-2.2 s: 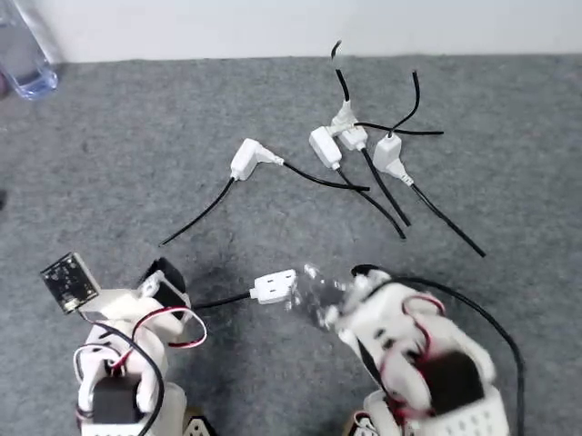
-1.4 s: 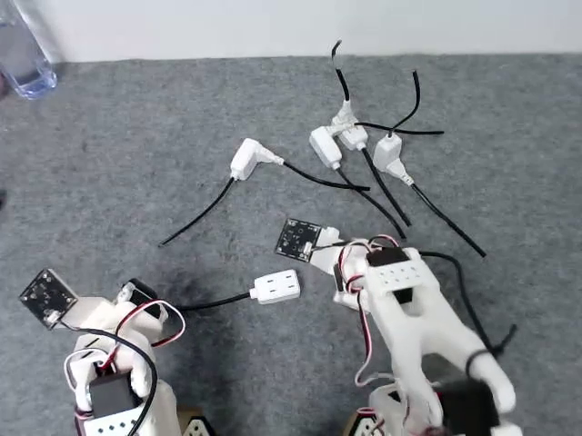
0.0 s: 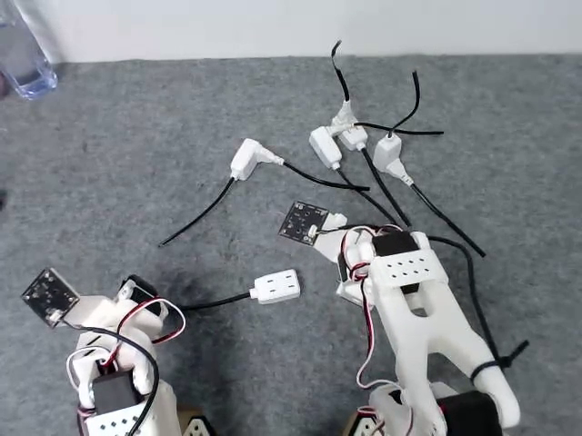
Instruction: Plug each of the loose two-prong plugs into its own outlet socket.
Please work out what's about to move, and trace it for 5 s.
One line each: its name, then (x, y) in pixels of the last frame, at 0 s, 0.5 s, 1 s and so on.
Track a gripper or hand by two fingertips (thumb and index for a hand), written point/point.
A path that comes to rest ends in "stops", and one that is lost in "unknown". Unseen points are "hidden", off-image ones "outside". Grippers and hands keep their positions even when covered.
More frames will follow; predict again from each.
white two-prong plug with black cord: hidden hidden hidden hidden hidden hidden (366, 292) (357, 284) (352, 282) (348, 282) (344, 282)
left gripper: (128, 279)/(135, 276) (128, 279)/(135, 276) (128, 279)/(135, 276) (128, 279)/(135, 276) (137, 275)/(143, 272) (151, 268)/(157, 266) (206, 224)/(213, 222) (265, 259)/(274, 262) (283, 268)/(292, 271) (291, 265)/(300, 267) (299, 261)/(308, 263)
right gripper: (366, 302)/(389, 282) (366, 311)/(387, 291) (366, 309)/(382, 292) (366, 307)/(377, 294) (365, 305)/(375, 293) (362, 303)/(372, 291) (350, 294)/(360, 282) (337, 282)/(346, 269) (331, 279)/(339, 265) (326, 279)/(334, 264) (321, 278)/(328, 263)

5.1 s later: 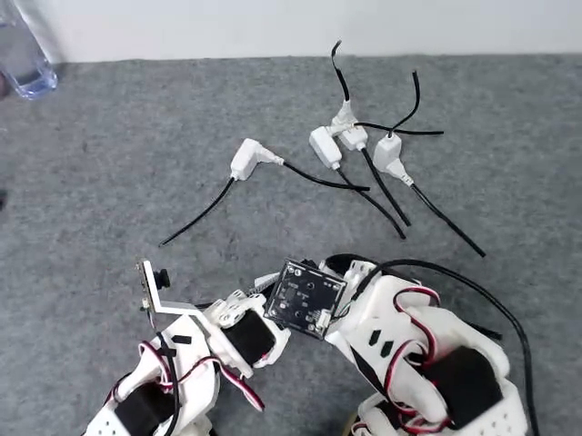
white two-prong plug with black cord: (344, 282) (344, 282) (340, 284) (335, 285) (336, 281) hidden hidden hidden hidden hidden (300, 269)
left gripper: (301, 261)/(310, 263) (301, 260)/(310, 260) (300, 258)/(308, 259) (289, 250)/(297, 251) (267, 233)/(276, 235) (184, 240)/(192, 239) (117, 300)/(124, 299) (103, 312)/(110, 311) stops
right gripper: (320, 278)/(327, 263) (322, 278)/(330, 263) (320, 282)/(328, 266) (319, 286)/(326, 270) (323, 282)/(331, 265) (324, 277)/(333, 263) (314, 276)/(323, 262) (297, 282)/(306, 268) (289, 286)/(298, 273) stops

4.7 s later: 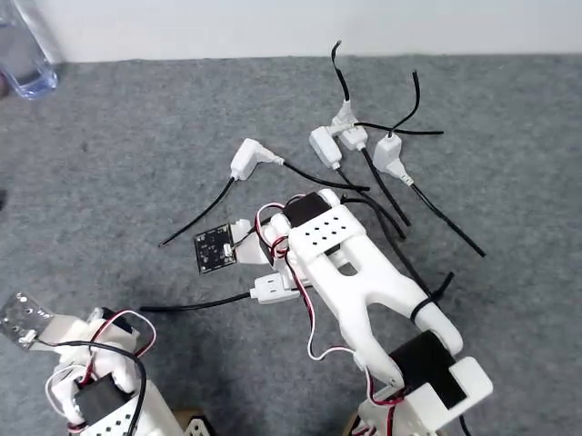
white outlet socket with black cord: (271, 288) (271, 289) (270, 290) (269, 290) (269, 291) (268, 291) (267, 290) (270, 281) (304, 203) (333, 153) (347, 142)
right gripper: (288, 289)/(297, 275) (288, 292)/(297, 277) (286, 293)/(295, 278) (283, 295)/(290, 278) (279, 298)/(286, 279) (277, 299)/(283, 278) (275, 299)/(280, 277) (277, 289)/(284, 268) (312, 220)/(325, 204) (337, 172)/(354, 160) (344, 159)/(366, 147)

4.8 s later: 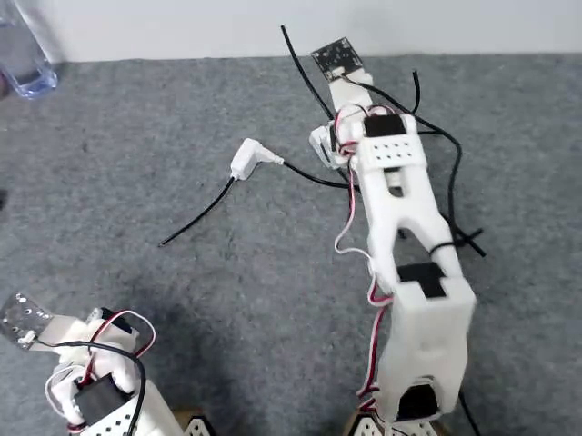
white outlet socket with black cord: (346, 140) (349, 145) hidden (360, 161) stops
white two-prong plug with black cord: hidden (378, 162) (393, 176) stops
left gripper: (103, 312)/(110, 311) (103, 312)/(110, 311) (103, 312)/(110, 311) (110, 306)/(117, 305) (115, 245)/(122, 243) (143, 231)/(150, 229) (137, 250)/(144, 248) (116, 273)/(124, 271) (124, 290)/(131, 288) (129, 301)/(137, 300) (134, 310)/(141, 308)
right gripper: (345, 158)/(363, 148) (344, 160)/(371, 146) (342, 161)/(375, 144) (345, 162)/(384, 146) (354, 163)/(400, 150) (383, 180)/(452, 164) (405, 223)/(503, 211) (394, 269)/(491, 264) (393, 295)/(483, 298) (393, 311)/(478, 324) (392, 323)/(474, 344)
human hand: outside (349, 434)/(343, 406) (347, 434)/(334, 419) outside outside outside outside outside outside outside outside

